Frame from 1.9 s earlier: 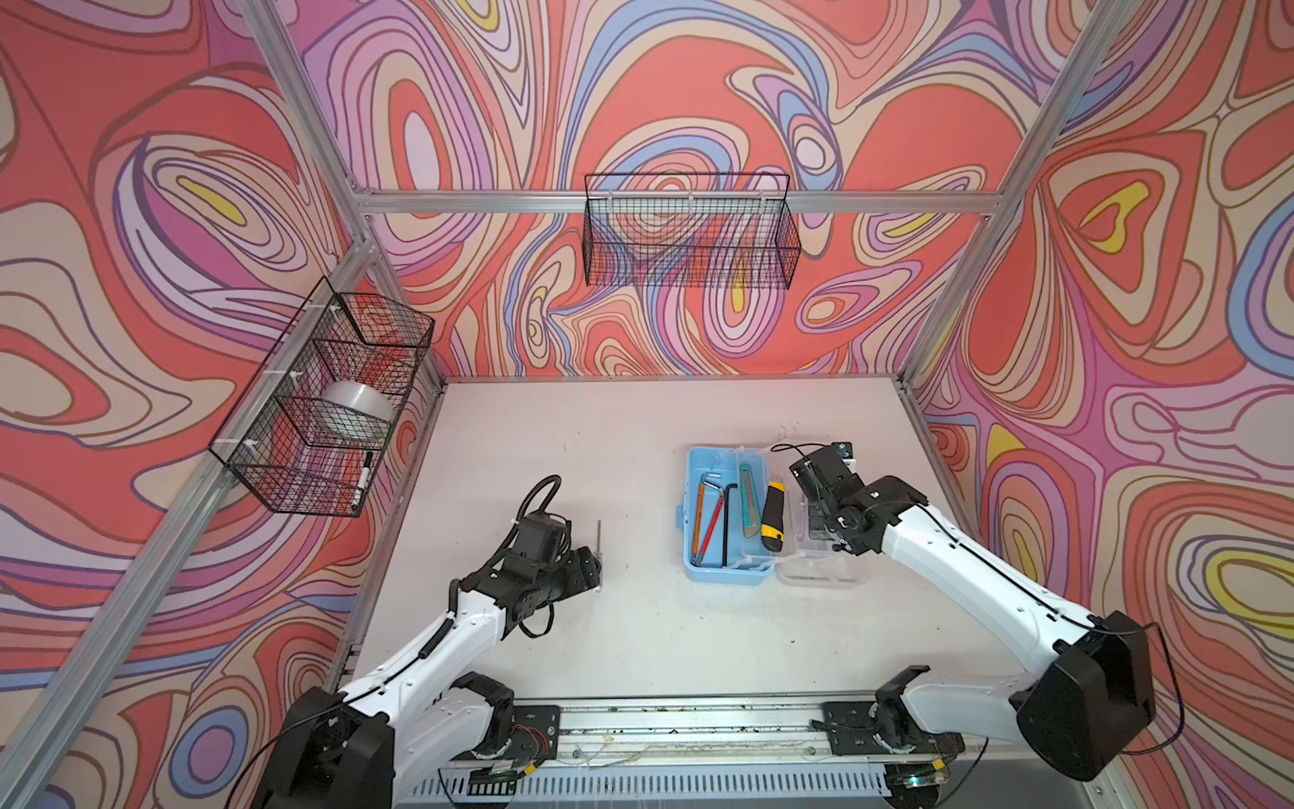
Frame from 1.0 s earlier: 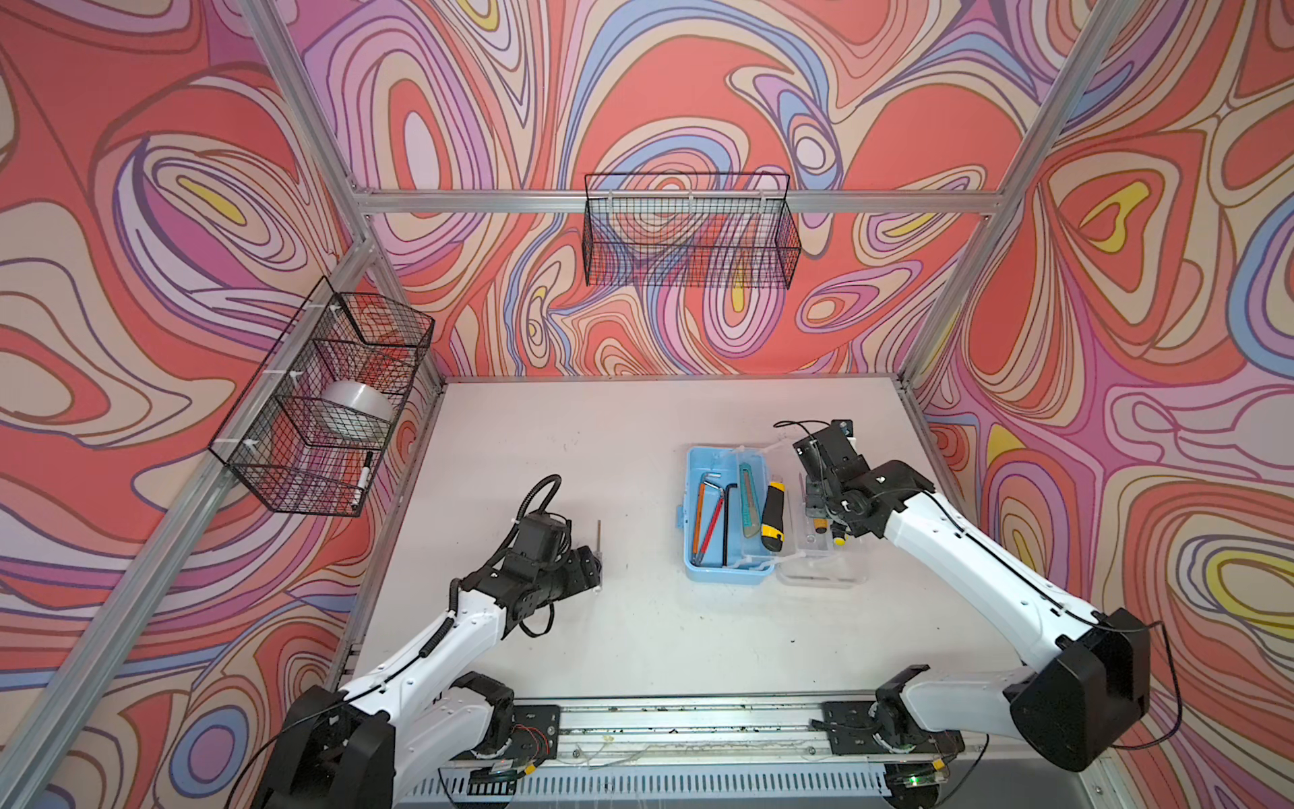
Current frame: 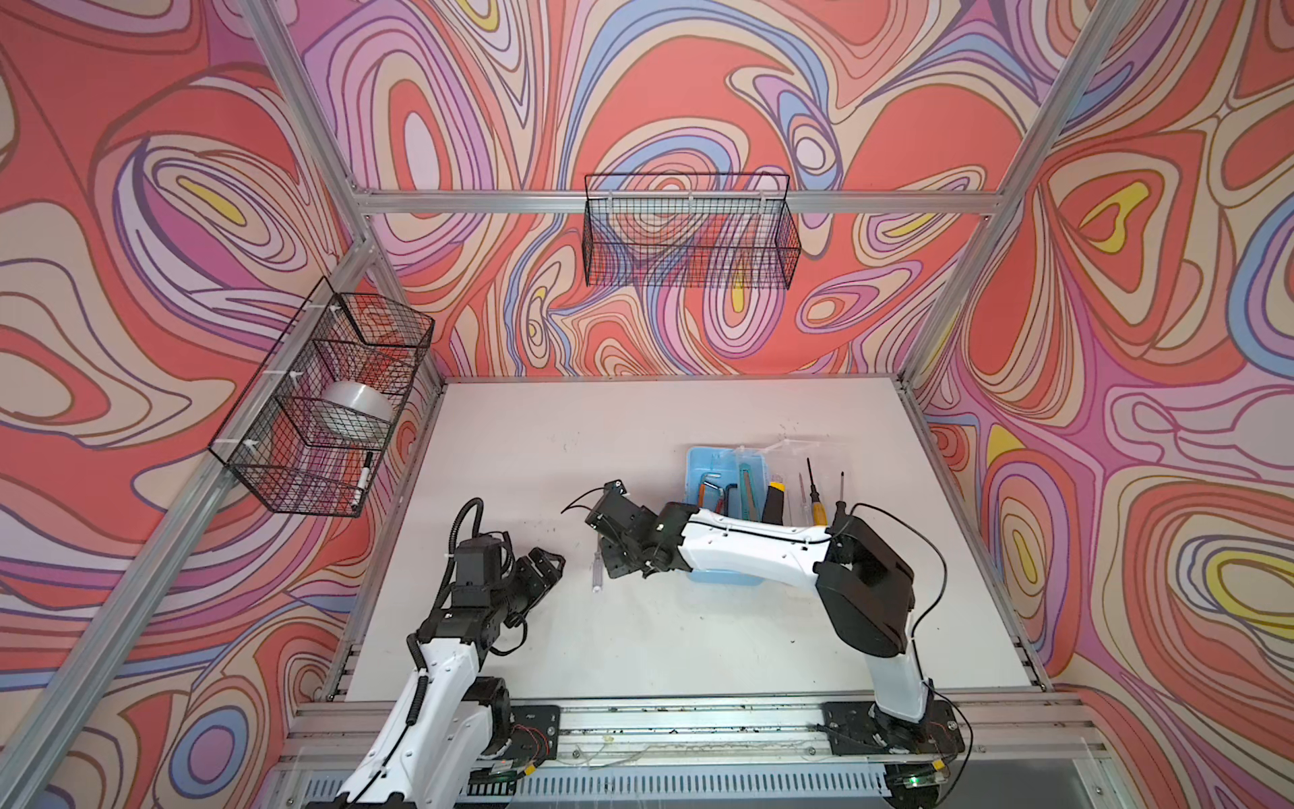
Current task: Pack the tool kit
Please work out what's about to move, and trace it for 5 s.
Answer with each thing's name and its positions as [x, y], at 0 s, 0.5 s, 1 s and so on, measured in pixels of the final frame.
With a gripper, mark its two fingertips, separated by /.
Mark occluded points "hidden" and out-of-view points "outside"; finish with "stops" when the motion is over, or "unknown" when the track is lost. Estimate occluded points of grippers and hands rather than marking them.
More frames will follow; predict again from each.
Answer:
robot's left gripper: [535, 592]/[561, 561] [535, 591]/[561, 561] [534, 592]/[561, 562] [533, 592]/[561, 562] [534, 592]/[561, 563] [540, 568]/[569, 543] [596, 528]/[633, 516] [631, 505]/[668, 498] [631, 507]/[668, 500] [635, 500]/[672, 493] [656, 472]/[691, 467]
robot's right gripper: [609, 554]/[631, 546] [589, 559]/[606, 554] [589, 565]/[604, 560] [591, 568]/[602, 563] [596, 567]/[602, 564] [621, 562]/[627, 560] [749, 490]/[756, 490] [852, 513]/[860, 514] [849, 515]/[856, 516] [842, 512]/[862, 514] [824, 493]/[844, 497]

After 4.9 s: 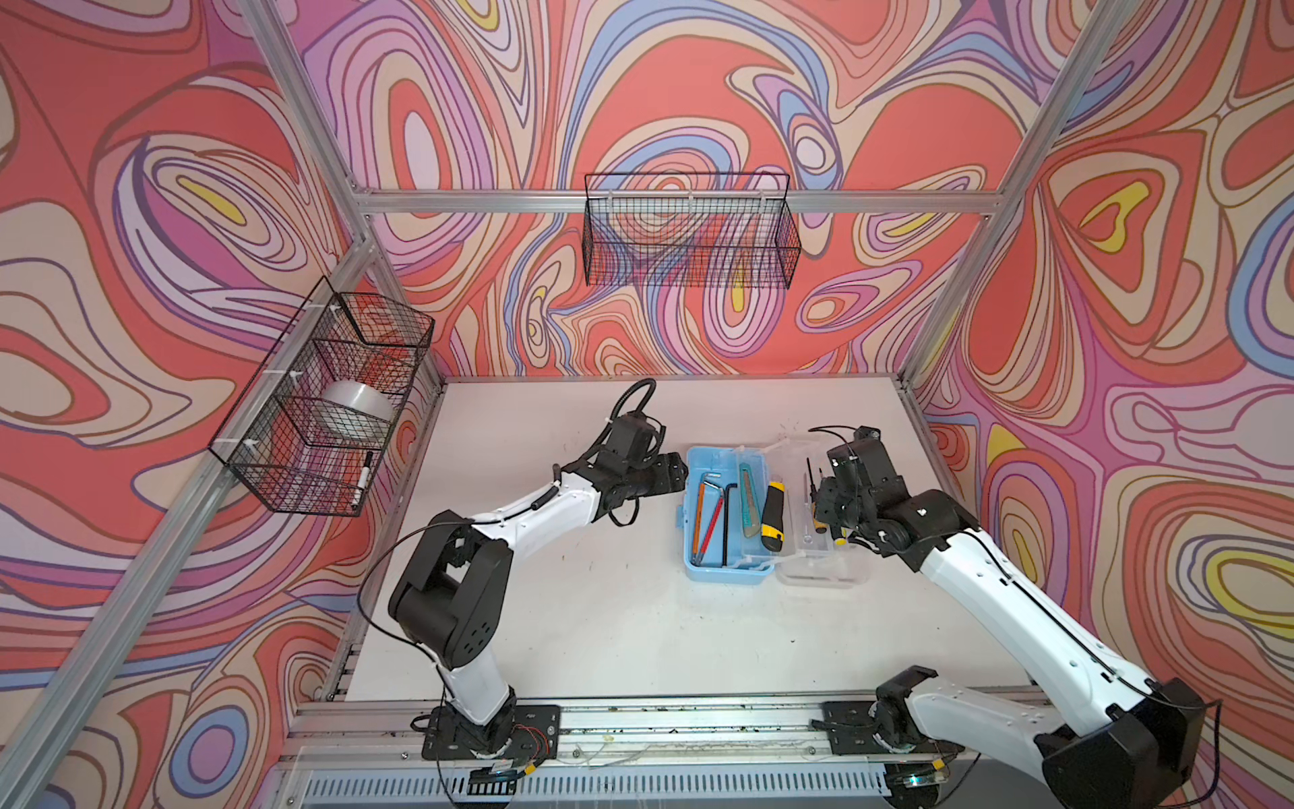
blue toolbox with clear lid: [772, 514] [772, 514] [772, 514] [752, 505] [735, 500] [734, 500] [734, 500] [732, 498] [729, 498] [722, 495] [702, 491]
slim clear-handled screwdriver: hidden hidden hidden [817, 489] [808, 486] [807, 485] [807, 485] [805, 485] [798, 483] [782, 479] [756, 477]
yellow and black utility knife: [772, 516] [772, 516] [772, 516] [752, 507] [735, 502] [734, 502] [734, 502] [730, 500] [727, 500] [719, 497] [702, 493]
robot's left gripper: [651, 478]/[687, 472] [669, 463]/[699, 462] [680, 468]/[692, 468] [671, 464]/[674, 464] [647, 464]/[650, 464] stops
robot's right gripper: [827, 494]/[847, 498] [818, 482]/[837, 486] [811, 478]/[830, 481] [814, 473]/[832, 477] [847, 506]/[865, 515] [826, 545]/[841, 555] [819, 542]/[827, 548] [819, 543]/[821, 545] [829, 537]/[831, 538] [823, 516]/[826, 517] [787, 489]/[790, 489]

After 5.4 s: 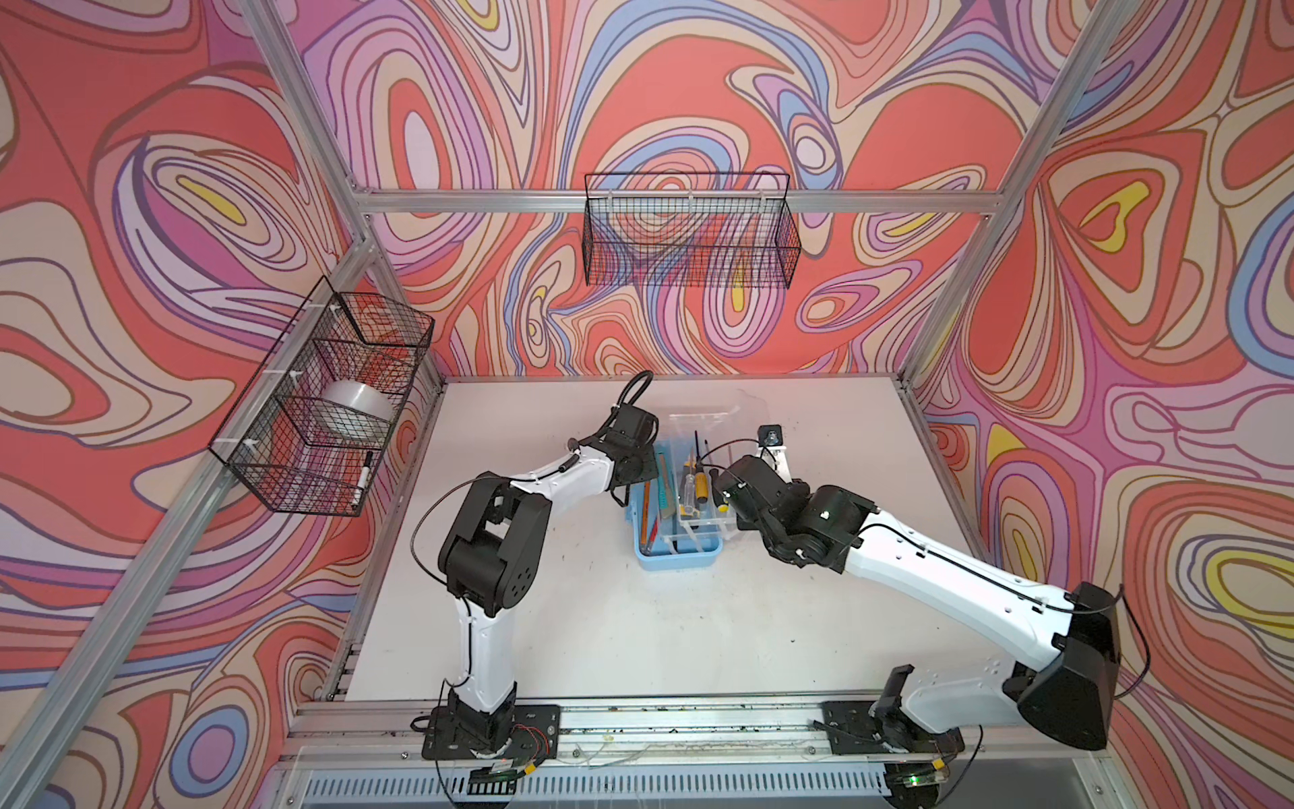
blue toolbox with clear lid: [685, 491] [673, 489] [662, 484] [646, 487] [645, 487] [666, 492] [676, 493] [663, 498] [654, 507] [661, 517] [677, 521]
yellow and black utility knife: [687, 493] [675, 493] [663, 488] [648, 492] [647, 493] [668, 501] hidden hidden hidden hidden [677, 527]
robot's left gripper: [635, 469]/[647, 467] [631, 468]/[644, 465] [621, 462]/[634, 459] [593, 476]/[606, 471] [585, 466]/[602, 461] [583, 469]/[597, 464] [595, 469]/[607, 465] [592, 475]/[603, 471] [596, 476]/[606, 472] [607, 477]/[617, 472] [620, 496]/[631, 491]
robot's right gripper: [761, 487]/[763, 487] [733, 481]/[736, 481] [728, 480]/[730, 480] [715, 484]/[717, 483] [722, 486]/[725, 486] [746, 487]/[748, 486] [742, 492]/[744, 492] [681, 506]/[683, 505] [611, 535]/[631, 523] [719, 483]/[743, 482] [734, 505]/[755, 507]

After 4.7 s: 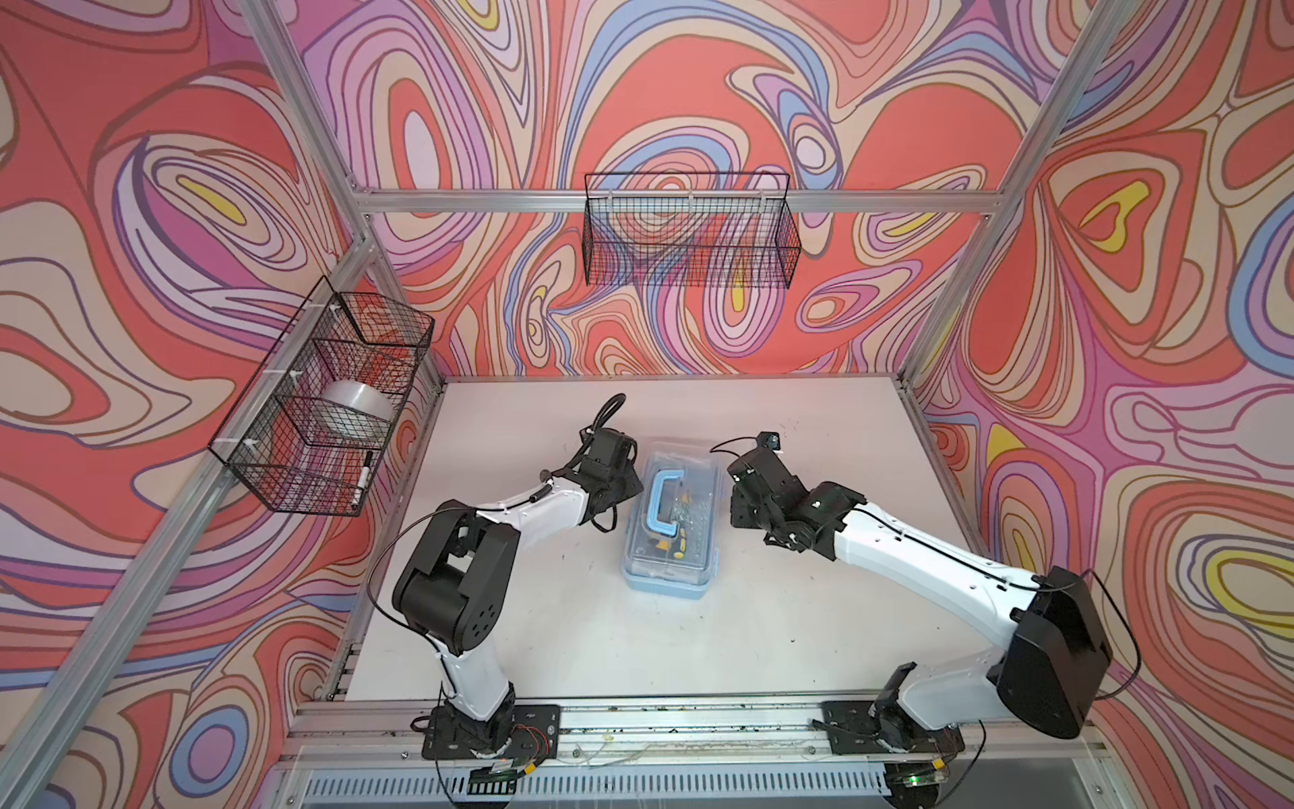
robot's left gripper: [620, 485]/[630, 480] [622, 502]/[633, 497] [629, 502]/[640, 498] [632, 499]/[646, 495] [589, 508]/[634, 500] [581, 563]/[627, 565] [598, 555]/[643, 563] [609, 545]/[652, 553] [613, 534]/[656, 539] [608, 531]/[652, 535] [599, 527]/[643, 529]
robot's right gripper: [737, 498]/[760, 499] [724, 506]/[745, 508] [727, 485]/[747, 486] [726, 462]/[745, 463] [727, 444]/[755, 444] [733, 459]/[757, 460] [729, 466]/[751, 466] [729, 464]/[751, 464] [727, 465]/[748, 466] stops

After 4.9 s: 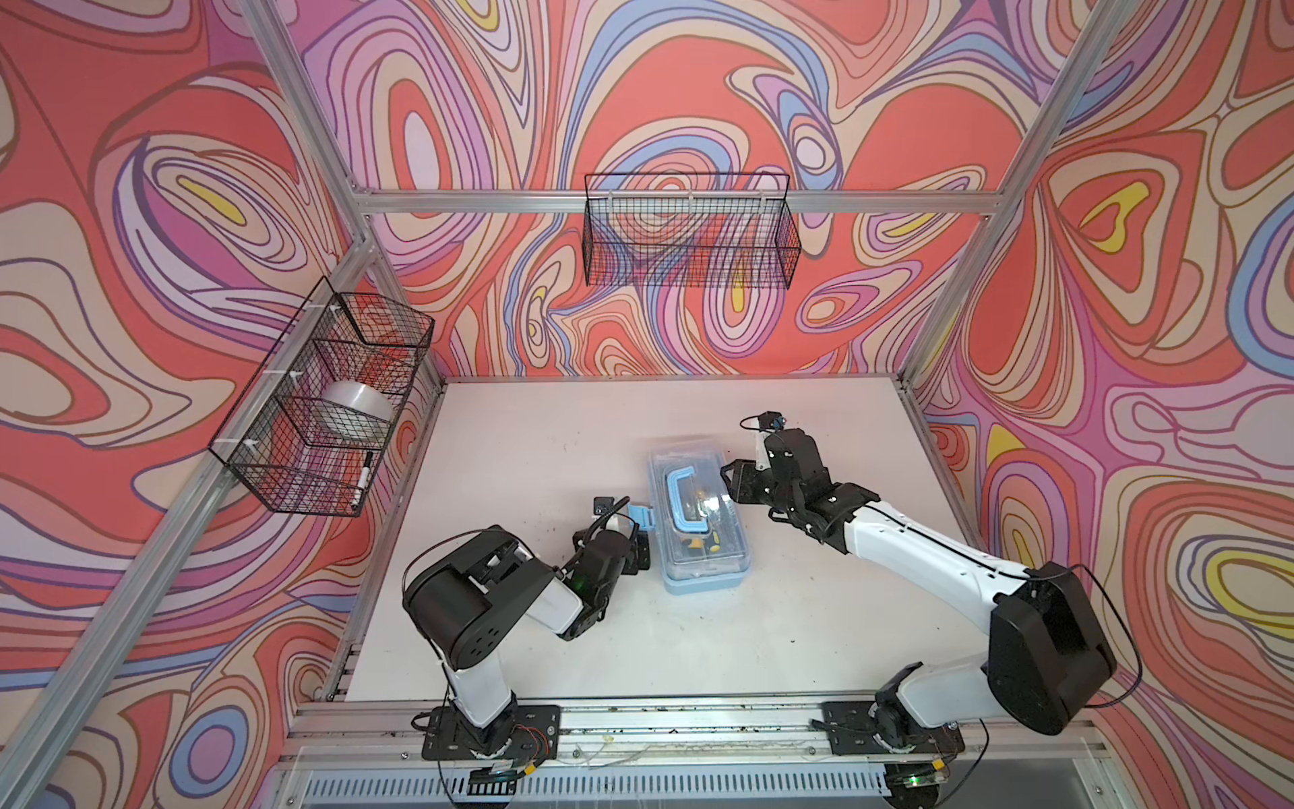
robot's left gripper: [600, 528]/[644, 530] [600, 521]/[644, 522] [605, 514]/[643, 514] [610, 514]/[642, 513] [615, 511]/[645, 509] [620, 512]/[646, 509] [622, 516]/[646, 511] [624, 515]/[646, 510] stops
robot's right gripper: [722, 471]/[741, 471] [720, 473]/[738, 474] [715, 480]/[733, 480] [709, 489]/[726, 489] [702, 494]/[720, 493] stops

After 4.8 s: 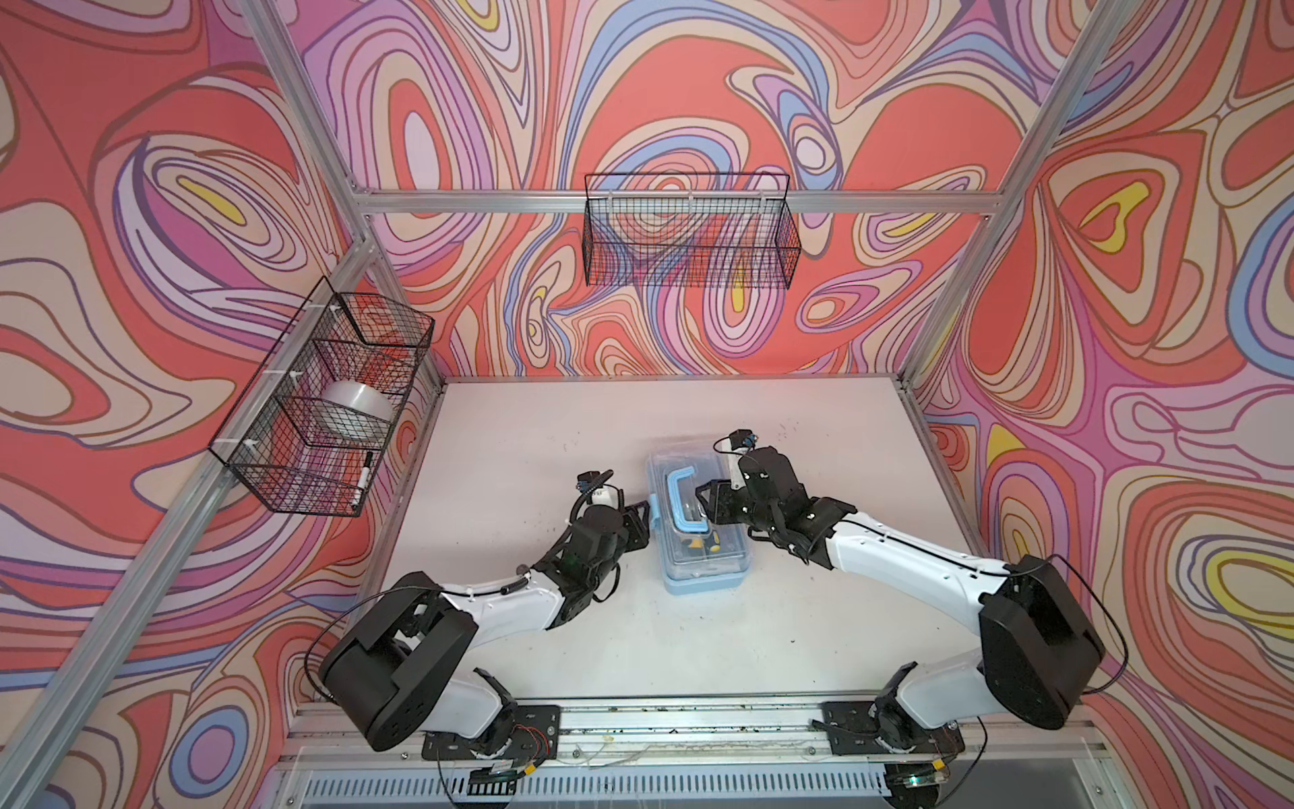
robot's left gripper: [631, 510]/[648, 505] [632, 510]/[649, 505] [638, 510]/[654, 506] [645, 512]/[656, 509] [648, 514]/[656, 512] [650, 514]/[657, 512] [651, 516]/[658, 514] [655, 513]/[662, 511] [660, 501]/[666, 498] [657, 502]/[665, 498] [650, 507]/[661, 502]
robot's right gripper: [697, 492]/[714, 491] [697, 492]/[714, 491] [697, 492]/[714, 491] [698, 492]/[714, 491] [696, 491]/[713, 490] [694, 492]/[709, 492] [756, 479]/[778, 484] [745, 507]/[762, 514] [739, 514]/[751, 523] [737, 505]/[748, 515] [734, 502]/[747, 510]

